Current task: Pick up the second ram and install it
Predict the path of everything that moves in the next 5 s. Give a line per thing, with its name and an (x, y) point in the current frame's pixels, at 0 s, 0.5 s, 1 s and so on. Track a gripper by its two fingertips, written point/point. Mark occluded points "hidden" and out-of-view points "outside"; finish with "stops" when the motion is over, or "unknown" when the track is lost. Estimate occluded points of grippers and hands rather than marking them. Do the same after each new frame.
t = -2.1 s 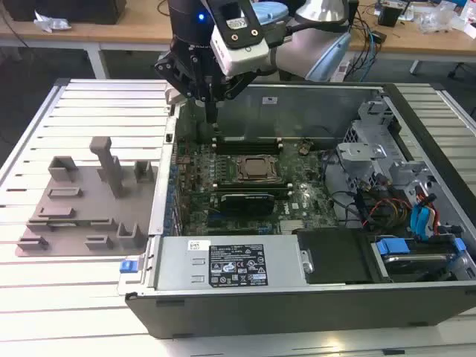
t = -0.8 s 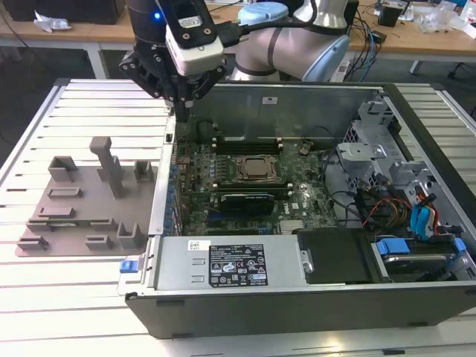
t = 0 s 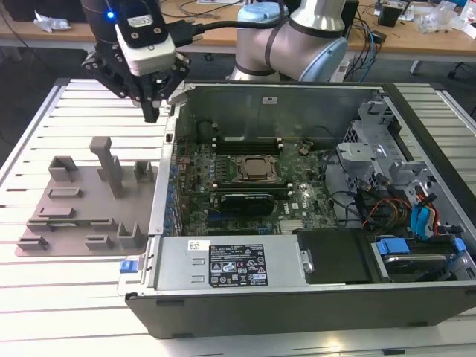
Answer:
black robot gripper: (150, 121)/(152, 121) (136, 121)/(139, 121) (119, 121)/(122, 121) (98, 121)/(101, 121) (86, 122)/(89, 121) (73, 122)/(76, 121) (59, 122)/(62, 121) (47, 122)/(50, 122) (37, 123)/(40, 122) (29, 124)/(32, 123) (22, 127)/(25, 126)

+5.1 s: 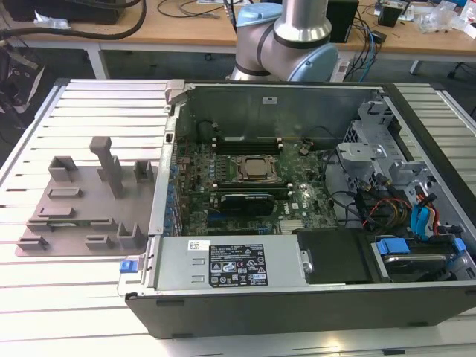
black robot gripper: (21, 127)/(24, 126) (24, 134)/(27, 133) (27, 141)/(30, 140) (27, 143)/(30, 142) (27, 144)/(30, 144) stops

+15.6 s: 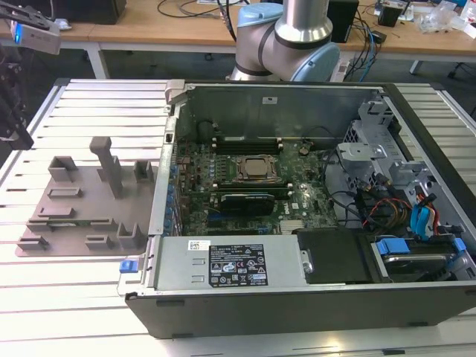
black robot gripper: (28, 149)/(29, 147) (27, 150)/(30, 145) (26, 151)/(32, 144) (25, 153)/(34, 142) (23, 158)/(37, 139) (26, 162)/(39, 144) (29, 167)/(42, 149) (31, 170)/(44, 152) (34, 174)/(47, 156) (36, 177)/(48, 159) (38, 180)/(50, 162)

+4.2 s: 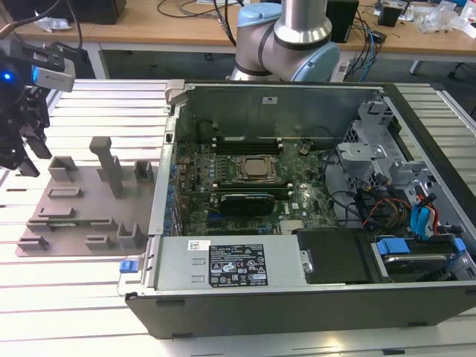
black robot gripper: (35, 176)/(48, 158) (37, 178)/(49, 160) (38, 181)/(50, 163) (41, 184)/(52, 166) (42, 186)/(54, 168) (44, 188)/(55, 170) (46, 191)/(57, 173) (48, 194)/(59, 176) (51, 198)/(61, 181) (54, 204)/(63, 186) (56, 207)/(64, 189)

